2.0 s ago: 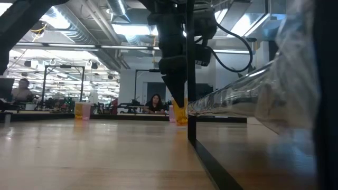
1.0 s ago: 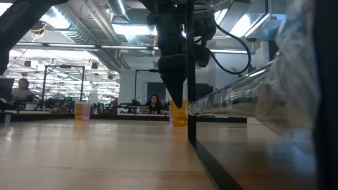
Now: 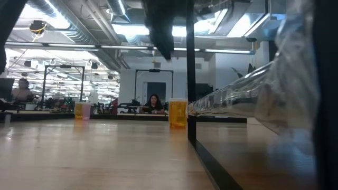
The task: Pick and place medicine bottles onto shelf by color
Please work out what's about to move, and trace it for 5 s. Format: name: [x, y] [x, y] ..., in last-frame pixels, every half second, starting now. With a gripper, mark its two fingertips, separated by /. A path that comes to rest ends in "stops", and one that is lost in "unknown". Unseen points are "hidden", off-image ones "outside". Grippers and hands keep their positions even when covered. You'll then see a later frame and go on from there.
robot's left gripper: [169, 60]/[171, 52] [158, 13]/outside [151, 1]/outside outside outside outside outside stops
robot's right gripper: outside outside outside outside [204, 29]/[198, 34] [185, 61]/[183, 64] [184, 62]/[183, 65] [184, 61]/[182, 65] [181, 78]/[177, 79] [183, 96]/[178, 96] [182, 103]/[177, 102]

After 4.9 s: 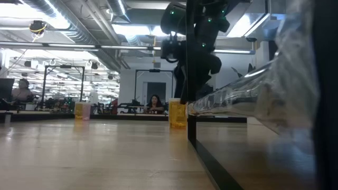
orange pill bottle with white cap: [178, 113] [178, 113] [177, 112] [207, 82] [237, 51] [274, 24] hidden hidden hidden hidden hidden
robot's right gripper: [182, 99]/[176, 99] [179, 103]/[175, 103] [176, 102]/[173, 102] [181, 96]/[177, 96] [213, 51]/[209, 57] [276, 4]/[267, 17] outside outside outside outside outside

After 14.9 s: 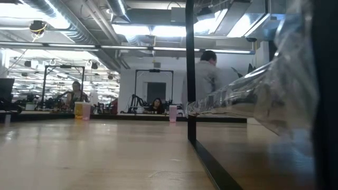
robot's left gripper: outside outside outside outside outside outside outside outside [27, 23]/[14, 12] [136, 43]/[135, 40] [177, 59]/[176, 58]

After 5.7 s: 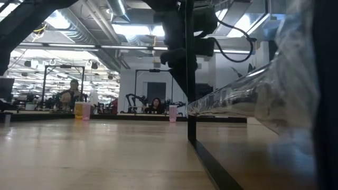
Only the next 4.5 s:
robot's left gripper: [190, 95]/[189, 96] [191, 111]/[189, 112] [191, 114]/[189, 115] [191, 119]/[189, 120] [194, 119]/[191, 120] [193, 115]/[189, 119] [194, 108]/[190, 112] [199, 93]/[196, 96] [187, 87]/[184, 88] [175, 58]/[173, 57]

